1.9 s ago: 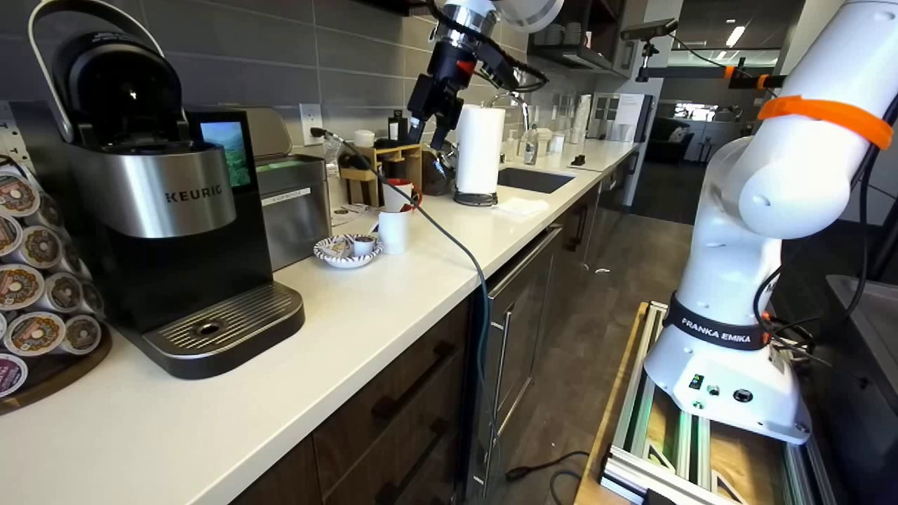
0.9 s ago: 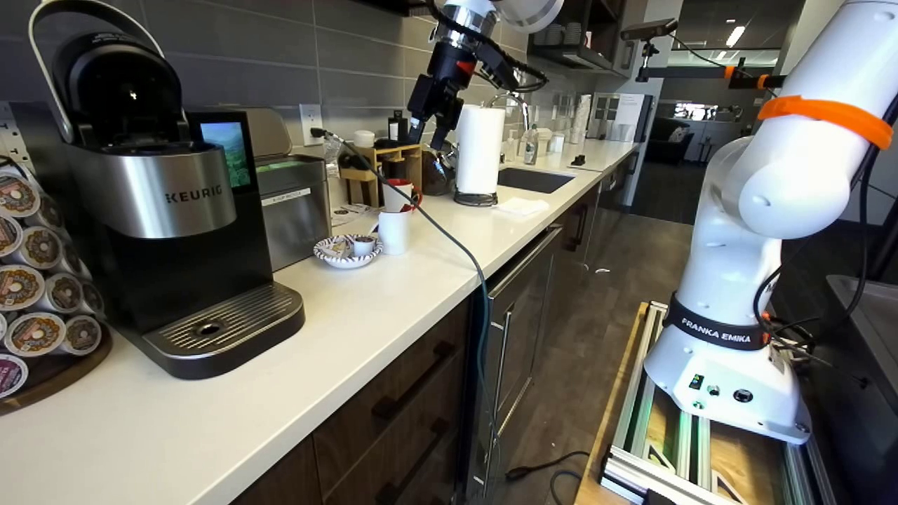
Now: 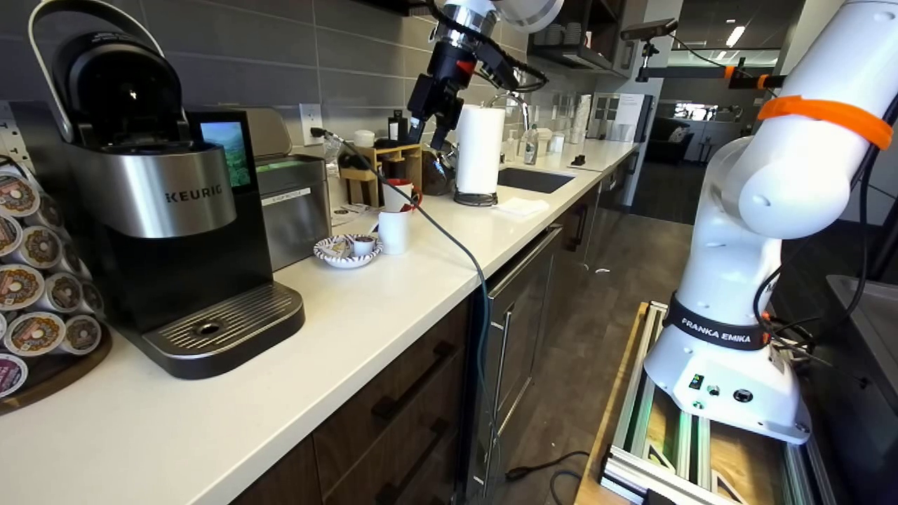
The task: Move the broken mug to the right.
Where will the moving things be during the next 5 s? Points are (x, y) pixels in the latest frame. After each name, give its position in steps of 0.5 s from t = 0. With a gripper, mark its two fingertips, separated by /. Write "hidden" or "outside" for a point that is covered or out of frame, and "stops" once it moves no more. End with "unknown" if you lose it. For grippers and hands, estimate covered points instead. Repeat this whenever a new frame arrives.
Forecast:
gripper: (434, 149)/(414, 144) (432, 145)/(408, 139) (445, 156)/(413, 152) (456, 170)/(418, 168) (455, 171)/(416, 167) (427, 193)/(391, 185) (422, 207)/(391, 199) (419, 213)/(389, 204) (416, 213)/(386, 203) (415, 222)/(388, 211) (410, 228)/(396, 222)

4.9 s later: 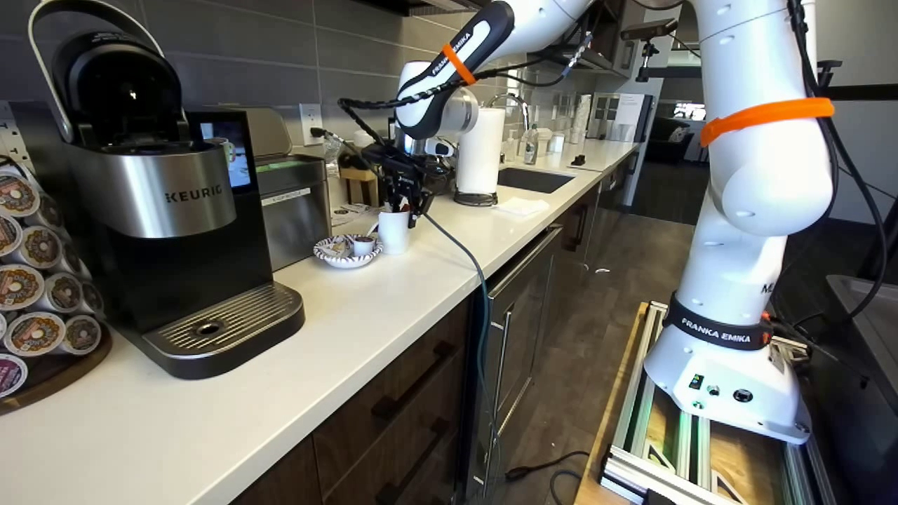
broken white mug with red interior: (394, 231) (389, 229) (389, 226) (390, 217) (398, 202) (408, 179) (429, 168) (432, 168) (431, 170) (443, 170) (456, 172)
gripper: (412, 227)/(395, 221) (404, 228)/(401, 226) (406, 225)/(403, 224) (407, 214)/(403, 213) (416, 197)/(412, 196) (427, 174)/(423, 173) (446, 163)/(442, 162) (451, 164)/(447, 163) (448, 164)/(445, 164) (462, 162)/(458, 162) (469, 163)/(467, 164)

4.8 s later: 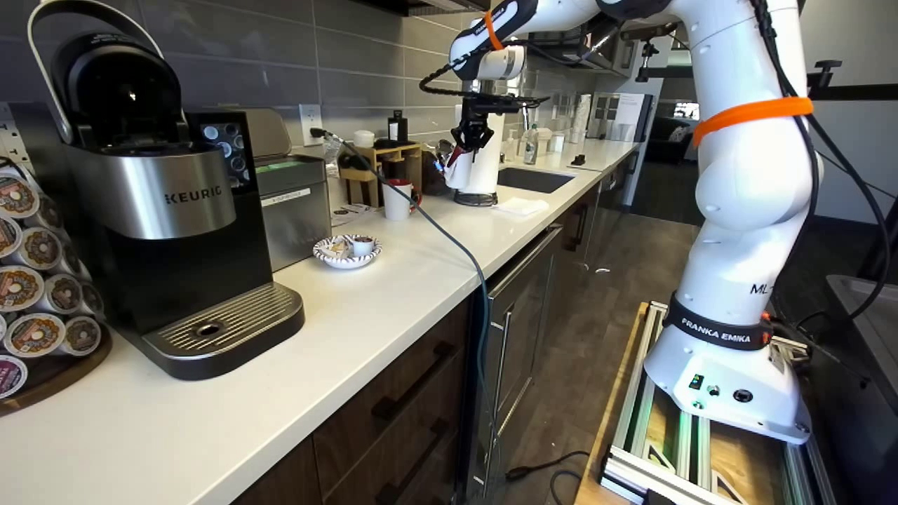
broken white mug with red interior: (457, 170) (453, 175) (456, 185) (459, 195) stops
gripper: (472, 162)/(469, 162) (463, 168)/(461, 168) (468, 180)/(467, 181) (470, 186)/(468, 187) (470, 195)/(468, 196) (470, 194)/(468, 195) (468, 195)/(466, 195) (468, 195)/(465, 196) (473, 186)/(461, 189) (477, 170)/(462, 173) (478, 155)/(466, 158)

